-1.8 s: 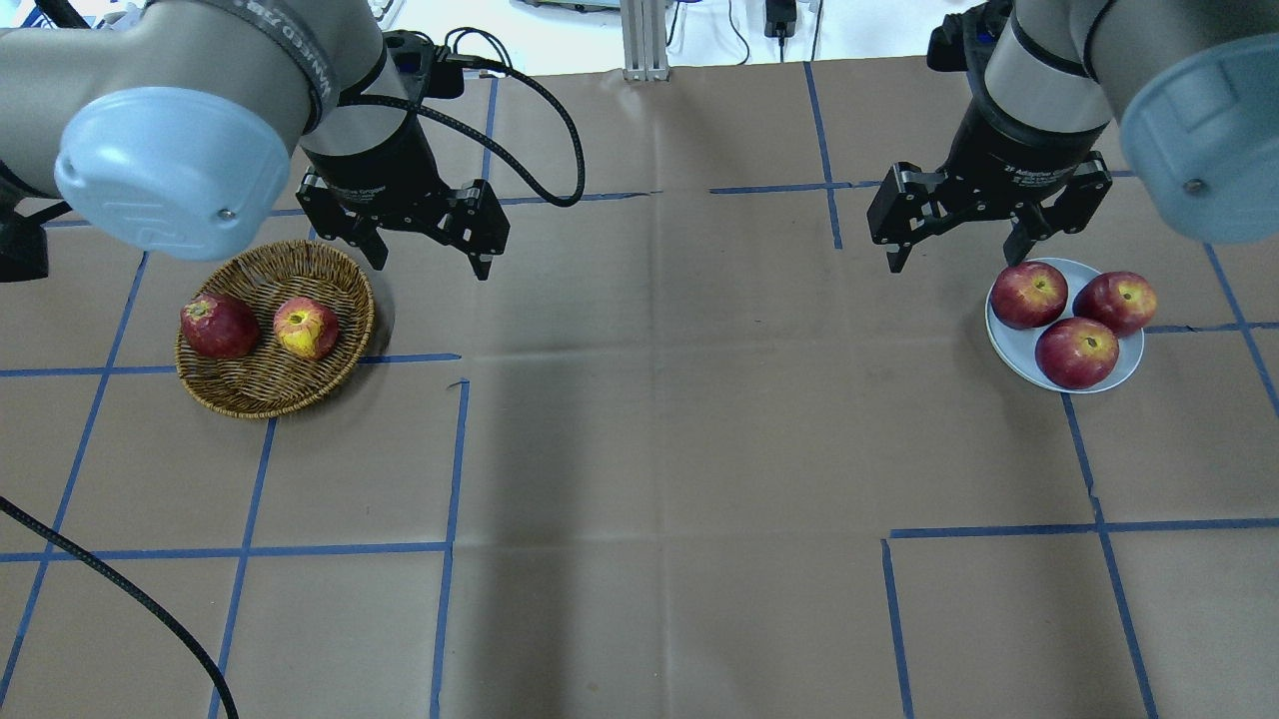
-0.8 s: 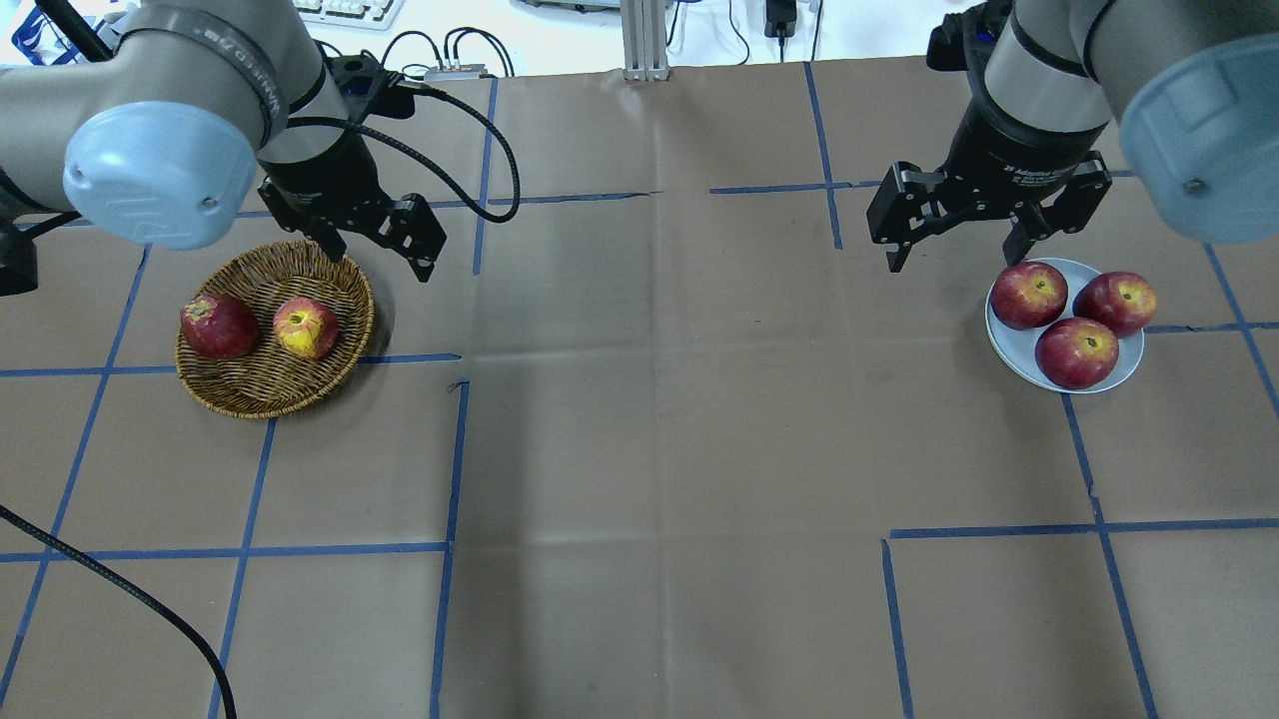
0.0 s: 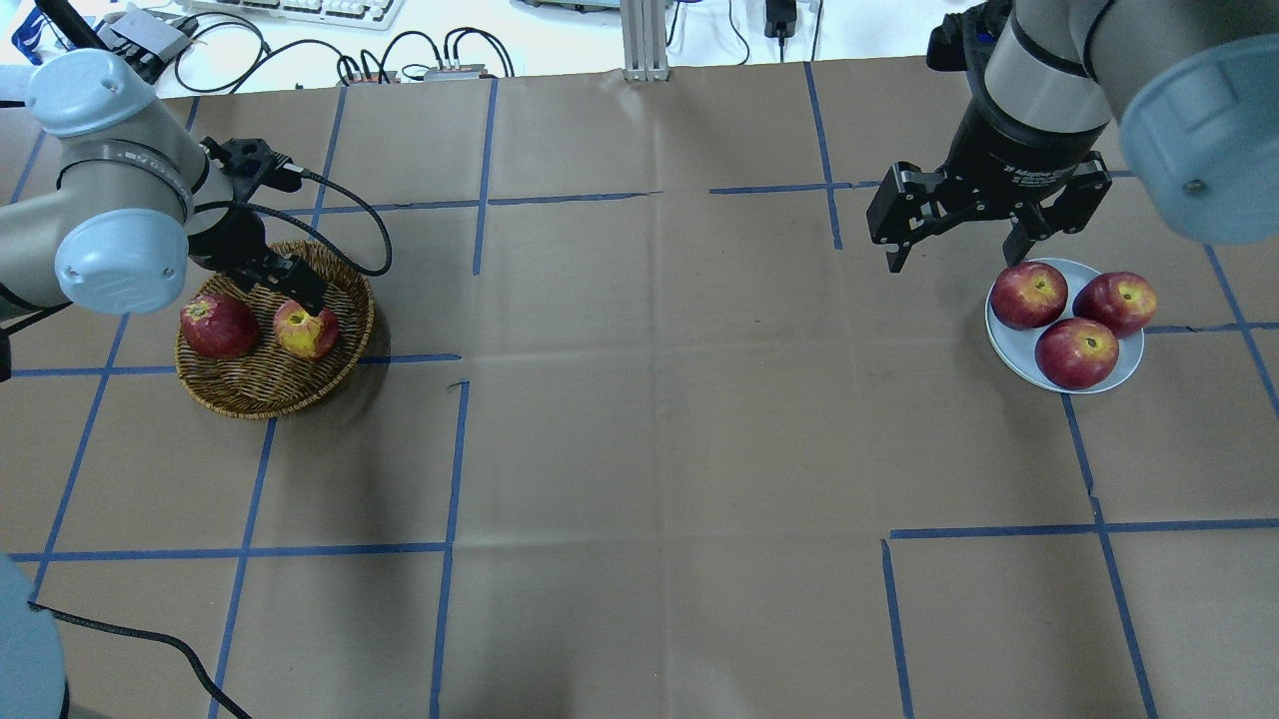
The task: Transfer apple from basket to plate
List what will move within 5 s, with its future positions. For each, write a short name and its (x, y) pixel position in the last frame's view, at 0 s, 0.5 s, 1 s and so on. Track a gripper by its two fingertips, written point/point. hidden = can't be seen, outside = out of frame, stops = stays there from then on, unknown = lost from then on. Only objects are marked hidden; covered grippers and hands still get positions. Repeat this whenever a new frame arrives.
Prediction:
red-yellow apple: (304, 328) (304, 328) (304, 325) (308, 293) (466, 293) (622, 294) (640, 309) (659, 323) stops
robot's left gripper: (255, 287)/(318, 308) (269, 310)/(326, 330) (291, 330)/(336, 344) (309, 296)/(342, 305) (466, 255)/(506, 259) (604, 299)/(642, 303) (630, 326)/(667, 330) (641, 335)/(677, 340) (627, 318)/(688, 326) (538, 261)/(614, 271) (348, 241)/(436, 251)

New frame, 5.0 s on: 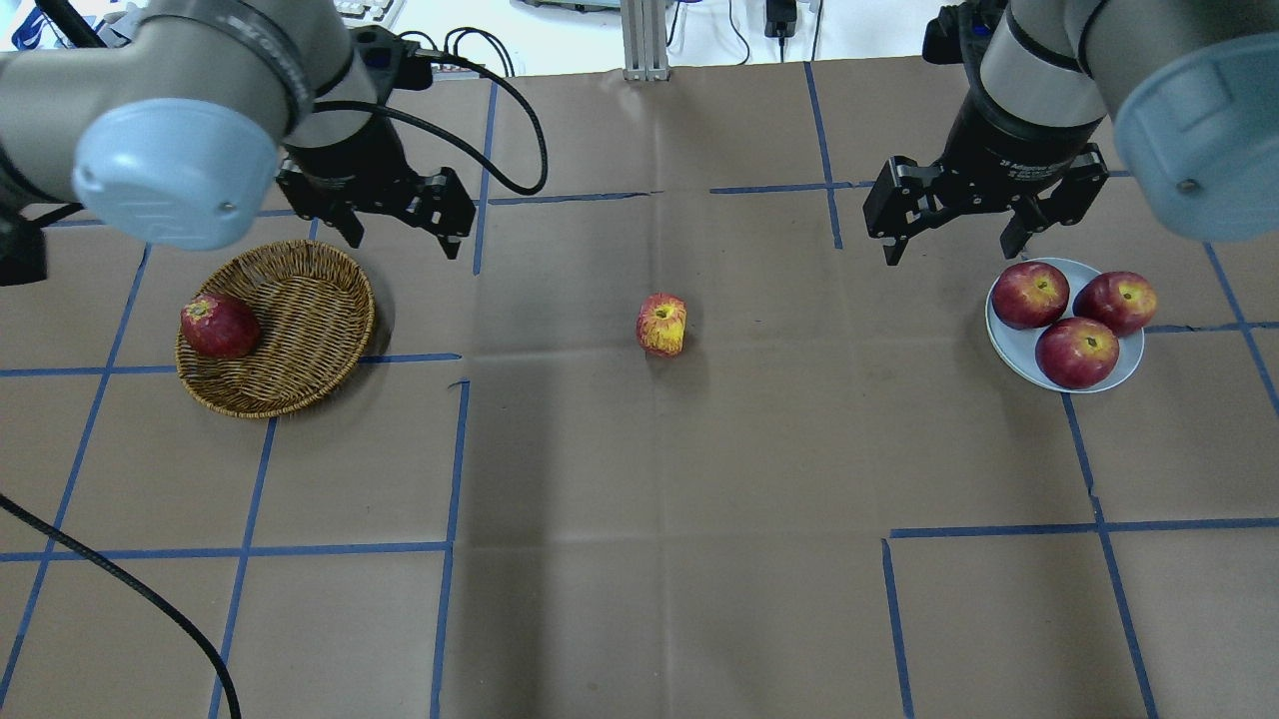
red-yellow apple: (661, 326) (661, 326) (661, 326) (661, 326) (661, 326) (661, 326) (661, 326) (666, 310) (765, 259) (923, 236) (1072, 258)
robot's left gripper: (364, 242)/(452, 251) (254, 243)/(350, 251) (240, 243)/(337, 251) (223, 233)/(324, 242) (203, 232)/(308, 241) (194, 230)/(299, 236) (183, 218)/(291, 224) stops
robot's right gripper: (894, 255)/(1002, 249) (838, 247)/(942, 241) (704, 251)/(799, 248) (620, 265)/(704, 264) (623, 298)/(699, 295) (631, 317)/(701, 315) (633, 324)/(697, 322) (647, 307)/(686, 306) (713, 259)/(756, 258) (916, 218)/(964, 214) (1043, 254)/(1093, 251)

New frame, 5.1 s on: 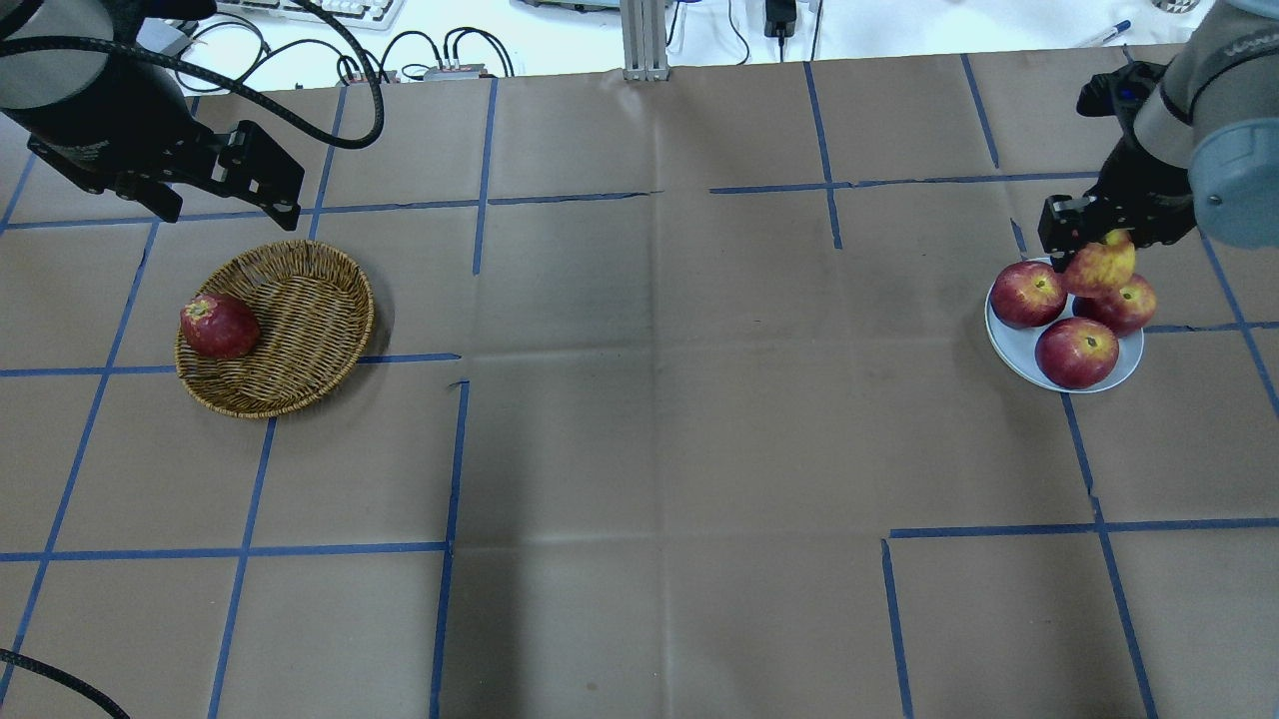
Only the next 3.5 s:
red-yellow apple: (1099, 262) (1109, 282) (1114, 294) (1109, 291) stops
robot's right gripper: (1061, 262)/(1110, 259) (1089, 291)/(1134, 289) (1079, 292)/(1122, 290) (1071, 287)/(1113, 285) (1065, 279)/(1136, 274) (1062, 245)/(1147, 239) (972, 220)/(1070, 221) (888, 246)/(992, 241)

